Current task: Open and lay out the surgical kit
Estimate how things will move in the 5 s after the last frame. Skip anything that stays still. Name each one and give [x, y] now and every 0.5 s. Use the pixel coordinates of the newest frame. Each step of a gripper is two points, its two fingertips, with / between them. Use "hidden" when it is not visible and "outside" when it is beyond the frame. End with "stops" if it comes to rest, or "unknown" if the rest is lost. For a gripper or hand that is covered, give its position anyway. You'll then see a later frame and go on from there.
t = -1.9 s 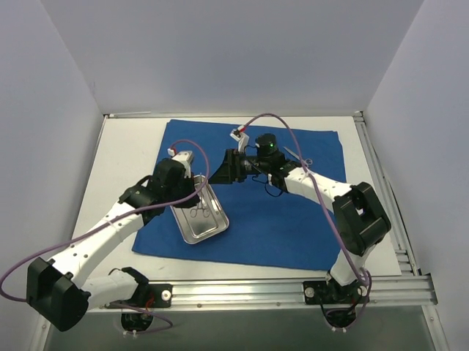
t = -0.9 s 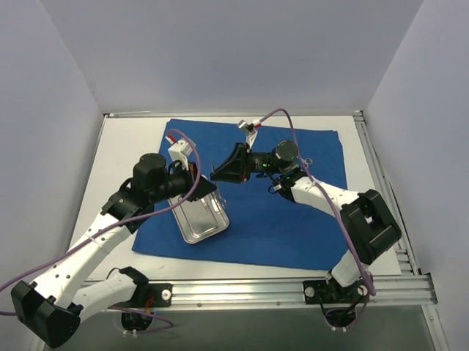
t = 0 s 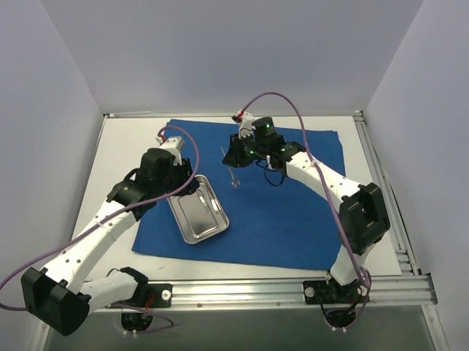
ring-handled steel forceps: [230, 169] [266, 168] [281, 165] stops
steel tweezers: [203, 199] [203, 199] [203, 199] [203, 199] [203, 199] [203, 199] [203, 199] [203, 199] [203, 199] [202, 198] [197, 192]
left gripper: [195, 192]/[199, 184] [193, 195]/[199, 187] [192, 196]/[199, 189] [192, 197]/[199, 190] [192, 197]/[199, 191] [192, 197]/[199, 191] [188, 199]/[197, 195] [185, 199]/[200, 196] [188, 197]/[205, 193] [196, 194]/[200, 193] [195, 190]/[199, 188]
right gripper: [224, 162]/[226, 164] [262, 165]/[265, 165] [276, 162]/[279, 161] [277, 159]/[281, 158] [277, 159]/[283, 157] [277, 160]/[283, 157] [272, 156]/[282, 154] [260, 162]/[272, 161] [267, 168]/[280, 166] [268, 170]/[281, 168] [250, 173]/[261, 173]

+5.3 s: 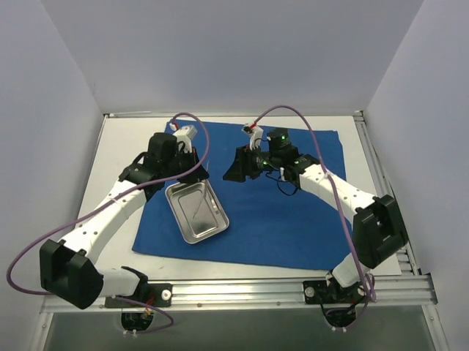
steel tweezers: [206, 180] [220, 176] [231, 168] hidden hidden hidden hidden hidden [274, 170] stops
left gripper: [207, 178]/[209, 175] [221, 175]/[222, 173] [215, 168]/[217, 165] [205, 171]/[212, 168] [193, 181]/[206, 178] [186, 188]/[203, 184] [187, 189]/[204, 186] [187, 192]/[203, 189] [189, 196]/[203, 193] [196, 204]/[208, 199] [203, 207]/[215, 199]
right gripper: [223, 178]/[233, 181] [218, 183]/[221, 186] [227, 177]/[230, 179] [244, 174]/[245, 175] [264, 174]/[267, 174] [274, 174]/[278, 173] [272, 177]/[280, 175] [270, 171]/[280, 168] [272, 167]/[284, 165] [275, 171]/[288, 168] [275, 175]/[289, 172]

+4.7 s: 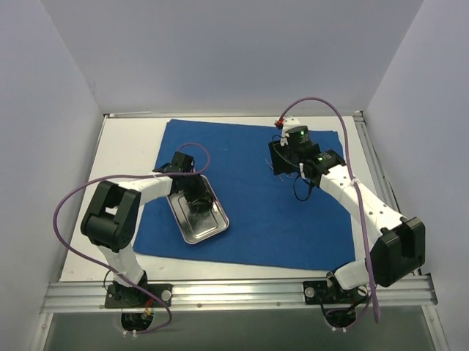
flat steel scalpel handle: [211, 200] [214, 198] [212, 199] [204, 201] [206, 201] [208, 201] [208, 201] [208, 201] [207, 201] [201, 202] [210, 186]
left gripper: [200, 209]/[213, 202] [205, 205]/[216, 197] [207, 201]/[213, 195] [199, 197]/[202, 195] [193, 200]/[200, 197] [185, 199]/[201, 194] [187, 199]/[206, 194] [195, 201]/[211, 196] [203, 199]/[207, 197] [197, 198]/[201, 197] [210, 181]/[212, 179]
right gripper: [275, 175]/[289, 172] [275, 175]/[289, 172] [273, 176]/[287, 174] [268, 180]/[282, 177] [265, 181]/[279, 178] [263, 183]/[277, 180] [262, 182]/[276, 179] [262, 182]/[276, 179] [264, 181]/[278, 178] [262, 181]/[276, 178] [240, 178]/[251, 184]

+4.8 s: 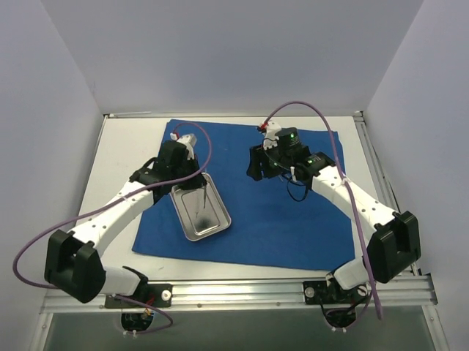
flat steel scalpel handle: [204, 191] [223, 176] [224, 173] [226, 173] [226, 173] [226, 171] [251, 165] [263, 169] [264, 174] stops
left gripper: [204, 186]/[207, 184] [223, 173]/[224, 170] [226, 168]/[226, 166] [227, 168]/[227, 166] [227, 167]/[227, 165] [224, 168]/[225, 165] [201, 178]/[207, 174] [189, 190]/[200, 187] [187, 195]/[200, 192] stops
right gripper: [247, 174]/[257, 181] [227, 186]/[238, 190] [224, 186]/[230, 190] [223, 184]/[227, 188] [223, 182]/[225, 186] [223, 179]/[224, 181] [250, 174]/[252, 175] [262, 177]/[265, 176] [264, 180]/[268, 178] [262, 181]/[271, 178] [260, 173]/[270, 170]

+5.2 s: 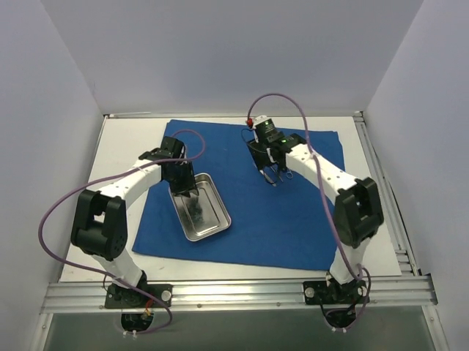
left gripper: [186, 197]/[199, 195] [189, 193]/[201, 191] [195, 187]/[205, 185] [197, 185]/[207, 183] [199, 186]/[209, 184] [202, 183]/[212, 181] [197, 183]/[209, 181] [184, 190]/[198, 187] [185, 202]/[199, 199] [187, 210]/[200, 208] [190, 212]/[202, 210]
right gripper: [259, 170]/[269, 166] [259, 170]/[270, 168] [259, 176]/[272, 174] [260, 178]/[272, 175] [263, 176]/[271, 173] [261, 172]/[268, 171] [261, 168]/[270, 168] [267, 165]/[276, 165] [267, 164]/[275, 167] [267, 164]/[275, 169] [267, 165]/[274, 171]

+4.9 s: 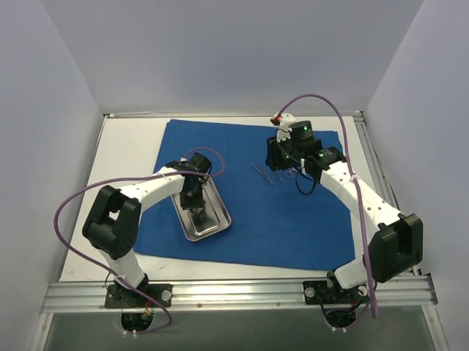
left gripper: [190, 212]/[202, 210] [194, 214]/[202, 212] [195, 212]/[200, 211] [192, 207]/[197, 207] [191, 212]/[200, 210] [192, 215]/[202, 213] [195, 215]/[201, 214] [195, 214]/[199, 214] [194, 206]/[198, 205] [183, 206]/[203, 204] [181, 204]/[206, 201]
right gripper: [267, 165]/[274, 170] [265, 166]/[273, 172] [263, 166]/[271, 172] [259, 167]/[268, 173] [245, 169]/[255, 174] [241, 169]/[251, 174] [244, 167]/[255, 173] [243, 168]/[254, 173] [235, 167]/[247, 171] [228, 168]/[241, 172] [233, 165]/[245, 170]

